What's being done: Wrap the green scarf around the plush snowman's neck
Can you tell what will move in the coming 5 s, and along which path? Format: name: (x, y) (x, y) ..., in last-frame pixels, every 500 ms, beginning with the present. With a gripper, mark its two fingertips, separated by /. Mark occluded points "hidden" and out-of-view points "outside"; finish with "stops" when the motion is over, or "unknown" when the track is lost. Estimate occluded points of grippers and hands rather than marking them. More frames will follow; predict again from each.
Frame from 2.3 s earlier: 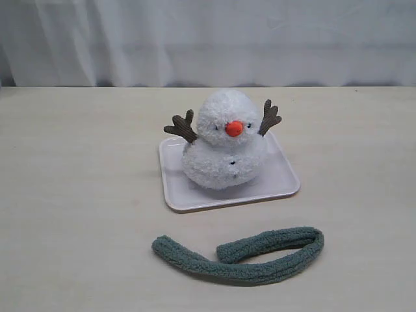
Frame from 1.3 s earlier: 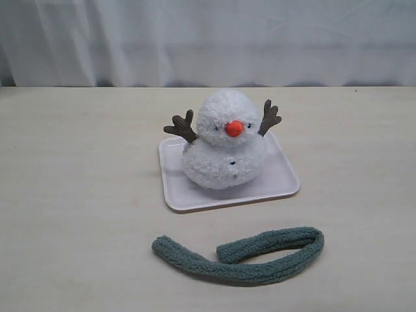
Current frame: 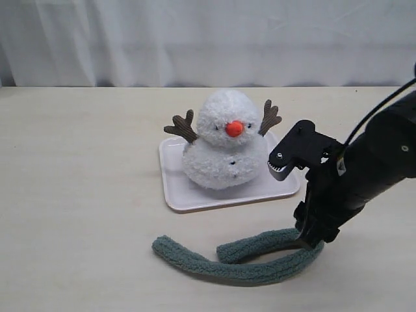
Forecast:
green scarf: (244, 257) (244, 257) (244, 257) (240, 257) (252, 220) (276, 157) (299, 94) (271, 88) (249, 85) (251, 94) (253, 100)
robot's right gripper: (302, 232)/(322, 198) (296, 243)/(325, 219) (300, 244)/(331, 222) (299, 253)/(313, 243) (300, 187)/(302, 185) (296, 121)/(298, 119) (299, 20)/(301, 16) (257, 8)/(258, 4) (252, 6)/(252, 2) (263, 9)/(264, 4) (251, 28)/(251, 24)

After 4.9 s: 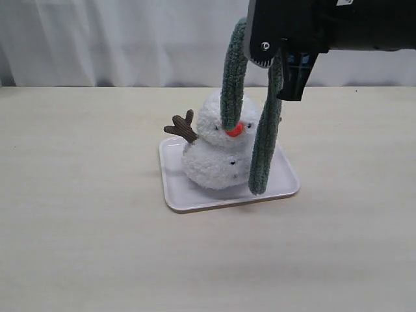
green scarf: (254, 101) (250, 97) (247, 94) (238, 88) (217, 83) (230, 114) (234, 123) (234, 119) (234, 127) (236, 132) (237, 136)
robot's right gripper: (251, 30)/(251, 26) (260, 20)/(261, 16) (250, 19)/(252, 16) (224, 28)/(226, 25) (196, 36)/(198, 34) (193, 74)/(194, 72) (200, 103)/(204, 76) (192, 95)/(207, 60) (208, 94)/(234, 53) (200, 96)/(227, 55) (225, 116)/(239, 65)

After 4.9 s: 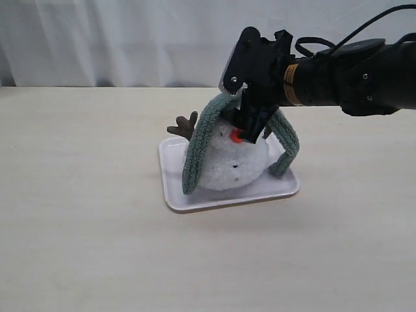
robot's left gripper: outside outside outside outside outside outside outside (39, 14)/(39, 14) (59, 39)/(59, 39) outside (34, 73)/(34, 73)
robot's right gripper: (224, 114)/(241, 65) (222, 100)/(240, 47) (224, 74)/(260, 26) (283, 6)/(287, 4) (323, 34)/(326, 34) (322, 30)/(344, 32) (314, 35)/(335, 34) (372, 39)/(400, 34) (370, 41)/(397, 36) (336, 53)/(358, 49) (338, 52)/(357, 49)

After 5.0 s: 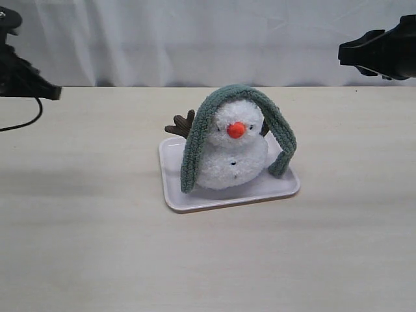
robot's left gripper: (34, 73)/(34, 73) (99, 92)/(99, 92) (53, 87)/(53, 87) (112, 87)/(112, 87) (35, 71)/(35, 71) (120, 107)/(120, 107) (201, 107)/(211, 122) (205, 105)/(206, 107) (198, 86)/(198, 86) (201, 90)/(201, 90) (196, 106)/(196, 106)
robot's right gripper: (338, 52)/(357, 49) (335, 52)/(354, 50) (335, 52)/(354, 51) (331, 53)/(349, 52) (327, 58)/(345, 57) (299, 64)/(320, 61) (243, 100)/(245, 98) (236, 95)/(237, 94) (235, 97)/(236, 95) (219, 88)/(221, 87) (216, 68)/(218, 66)

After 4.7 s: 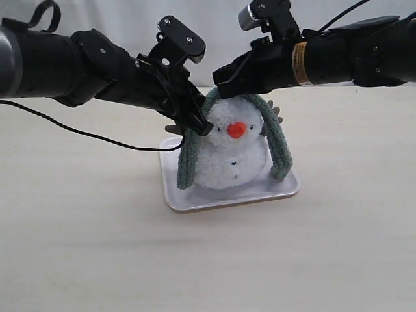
green scarf: (234, 135) (233, 135) (233, 135) (234, 135) (234, 133) (235, 131) (231, 128) (230, 132) (236, 139) (245, 147) (243, 147)
white plush snowman: (226, 143) (226, 143) (226, 143) (227, 143) (226, 142) (225, 140) (226, 140) (229, 143) (236, 148) (243, 153) (243, 153)
white rectangular tray: (228, 172) (228, 172) (228, 172) (228, 172) (228, 172) (228, 172) (228, 172) (228, 172) (232, 176) (239, 181) (239, 182)
robot's left gripper: (203, 102)/(203, 102) (193, 92)/(193, 92) (210, 75)/(210, 75) (207, 76)/(222, 98) (219, 86)/(229, 111) (223, 93)/(224, 95) (217, 72)/(217, 73) (218, 106)/(219, 107) (220, 117)/(221, 117) (223, 131)/(224, 132) (220, 133)/(221, 134)
robot's right gripper: (216, 77)/(217, 76) (211, 65)/(213, 64) (209, 63)/(210, 61) (288, 5)/(290, 4) (287, 6)/(289, 4) (287, 6)/(289, 4) (287, 6)/(289, 4) (287, 6)/(289, 4) (282, 8)/(284, 7) (279, 60)/(280, 59) (286, 109)/(299, 96)

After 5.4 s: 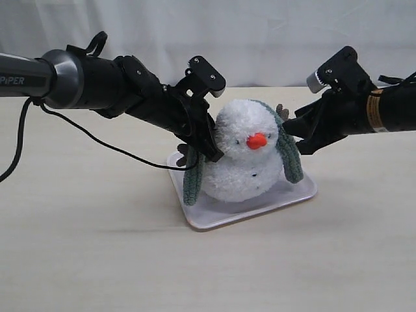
green scarf: (242, 148) (242, 148) (242, 147) (232, 162) (230, 165) (232, 166) (233, 167) (235, 172) (235, 173) (233, 166) (231, 161)
white plush snowman: (242, 153) (242, 153) (242, 153) (236, 156) (234, 157) (234, 157) (236, 157) (236, 163) (234, 163) (234, 153) (233, 148)
white rectangular tray: (239, 182) (239, 182) (239, 182) (235, 185) (235, 186) (235, 186) (234, 187) (230, 194) (227, 195) (232, 183) (235, 175)
robot's left gripper: (219, 134)/(219, 135) (219, 134)/(219, 135) (218, 133)/(219, 134) (218, 133)/(218, 133) (218, 126)/(222, 129) (172, 142)/(184, 157) (185, 172)/(197, 184) (206, 195)/(207, 195) (196, 178)/(197, 179) (191, 163)/(194, 165) (182, 165)/(195, 186)
robot's right gripper: (285, 130)/(297, 117) (269, 149)/(280, 135) (278, 131)/(279, 129) (269, 155)/(271, 154) (265, 165)/(267, 164) (264, 165)/(266, 164) (264, 166)/(266, 165) (264, 166)/(266, 165) (262, 166)/(264, 165) (257, 165)/(258, 164) (257, 163)/(259, 162)

